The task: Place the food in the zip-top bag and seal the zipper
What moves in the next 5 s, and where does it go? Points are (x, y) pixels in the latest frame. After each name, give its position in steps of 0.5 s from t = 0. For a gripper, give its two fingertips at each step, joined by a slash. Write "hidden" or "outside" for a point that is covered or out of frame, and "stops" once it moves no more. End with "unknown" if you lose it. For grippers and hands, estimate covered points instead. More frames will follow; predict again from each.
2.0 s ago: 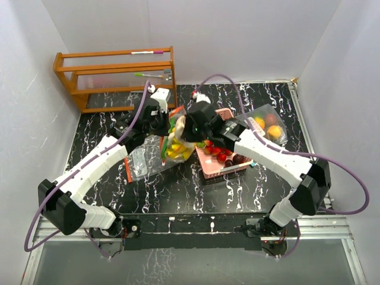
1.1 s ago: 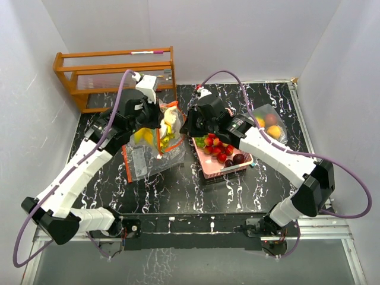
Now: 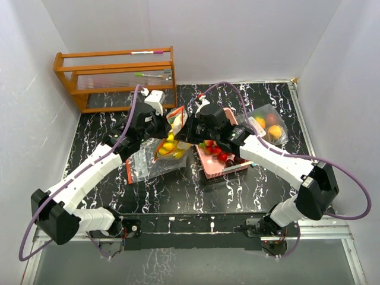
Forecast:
zip-top bag with bananas: (172, 137) (179, 148) (176, 146) (176, 144) (174, 142) (173, 140) (173, 138) (173, 137) (173, 136) (172, 135) (169, 138)
robot's left gripper: (171, 127)/(172, 127) (168, 136)/(172, 137) (155, 123)/(176, 128) (142, 134)/(150, 136) (151, 157)/(159, 157) (152, 154)/(160, 154) (158, 147)/(162, 147) (153, 151)/(169, 153) (155, 150)/(168, 153) (158, 148)/(165, 150) (156, 146)/(157, 146)
robot's right gripper: (174, 137)/(176, 138) (177, 142)/(178, 142) (178, 131)/(179, 131) (182, 129)/(183, 130) (183, 123)/(184, 124) (184, 121)/(184, 122) (182, 118)/(182, 119) (180, 114)/(180, 115) (179, 113)/(180, 114) (177, 113)/(177, 114) (177, 115)/(177, 116)

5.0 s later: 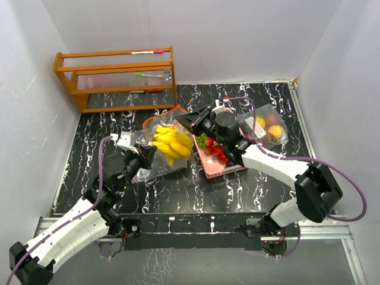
zip-top bag with bananas: (169, 138) (166, 155) (170, 160) (167, 161) (173, 169) (177, 175) (177, 175) (177, 173) (178, 172) (178, 170) (178, 169)
robot's left gripper: (155, 145)/(156, 146) (154, 143)/(155, 144) (158, 152)/(159, 153) (160, 147)/(161, 148) (164, 150)/(164, 151) (171, 160)/(171, 161) (174, 159)/(175, 160) (173, 154)/(173, 155) stops
robot's right gripper: (177, 116)/(177, 117) (187, 128)/(191, 132) (187, 128)/(193, 128) (177, 143)/(183, 136) (181, 136)/(185, 119) (179, 147)/(178, 129) (177, 161)/(174, 145) (171, 162)/(168, 148) (168, 153)/(166, 138) (175, 140)/(177, 127) (179, 130)/(184, 120)

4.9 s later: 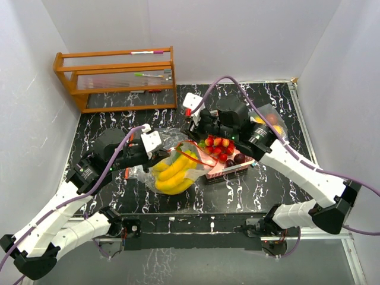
robot's right gripper: (180, 130)/(184, 119) (190, 132)/(195, 121) (189, 146)/(194, 136) (184, 144)/(188, 134) (176, 148)/(180, 139) (175, 152)/(178, 142) (183, 151)/(189, 135) (181, 151)/(182, 132) (177, 157)/(176, 143) stops

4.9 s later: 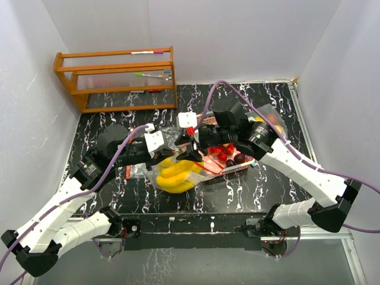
zip-top bag with bananas: (180, 171) (180, 170) (180, 170) (183, 171) (186, 171) (187, 172) (184, 171) (180, 169) (176, 166) (173, 163) (172, 160)
robot's left gripper: (175, 152)/(176, 153) (176, 152)/(176, 153) (176, 152)/(176, 153) (174, 151)/(175, 155) (176, 145)/(181, 170) (179, 149)/(182, 164) (179, 154)/(179, 155) (176, 149)/(176, 150) (170, 146)/(171, 146) (164, 139)/(164, 140) (160, 135)/(161, 136)
robot's right gripper: (175, 158)/(174, 144) (174, 155)/(173, 147) (174, 151)/(174, 147) (174, 149)/(174, 146) (174, 150)/(175, 146) (175, 151)/(175, 148) (175, 152)/(175, 149) (177, 149)/(177, 145) (181, 148)/(181, 145) (188, 148)/(189, 145) (197, 147)/(198, 145)

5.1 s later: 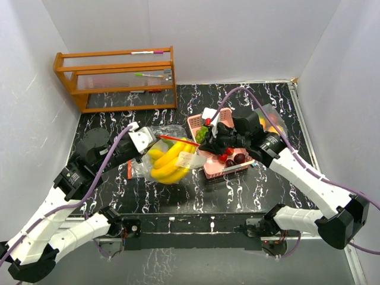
zip-top bag with bananas: (172, 160) (172, 160) (172, 160) (168, 157) (170, 161) (173, 157) (178, 160) (180, 152) (209, 137) (243, 120) (270, 105)
robot's left gripper: (160, 135)/(161, 136) (158, 134)/(159, 135) (157, 134)/(158, 135) (155, 132)/(156, 133) (160, 135)/(160, 136) (168, 134)/(168, 135) (173, 133)/(173, 134) (173, 131)/(174, 133) (146, 116)/(165, 139) (151, 118)/(169, 141) (155, 121)/(172, 143)
robot's right gripper: (199, 147)/(200, 144) (206, 150)/(207, 148) (210, 152)/(211, 150) (208, 155)/(215, 143) (195, 145)/(203, 125) (191, 148)/(193, 126) (184, 145)/(184, 128) (180, 138)/(180, 137) (208, 92)/(209, 91) (272, 75)/(273, 75) (273, 99)/(286, 105)

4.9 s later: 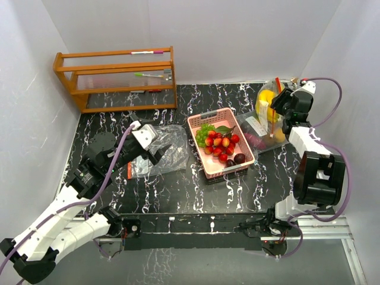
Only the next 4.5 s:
zip-top bag with bananas: (270, 107) (271, 92) (276, 89) stops
empty clear zip-top bag: (159, 151) (159, 151) (159, 151) (160, 150) (162, 149) (166, 145) (167, 142) (168, 138) stops
robot's left gripper: (155, 121)/(172, 143) (158, 122)/(177, 139) (135, 133)/(156, 129) (123, 157)/(138, 146) (127, 162)/(138, 152) (140, 157)/(141, 156) (152, 140)/(153, 140) (157, 130)/(158, 130) (159, 130)/(160, 130) (161, 131)/(162, 131)
robot's right gripper: (274, 99)/(283, 103) (273, 87)/(292, 95) (219, 105)/(237, 104) (211, 119)/(228, 116) (212, 121)/(229, 118) (205, 129)/(219, 125) (179, 143)/(191, 138) (164, 146)/(176, 139) (154, 143)/(167, 139) (152, 142)/(165, 138)

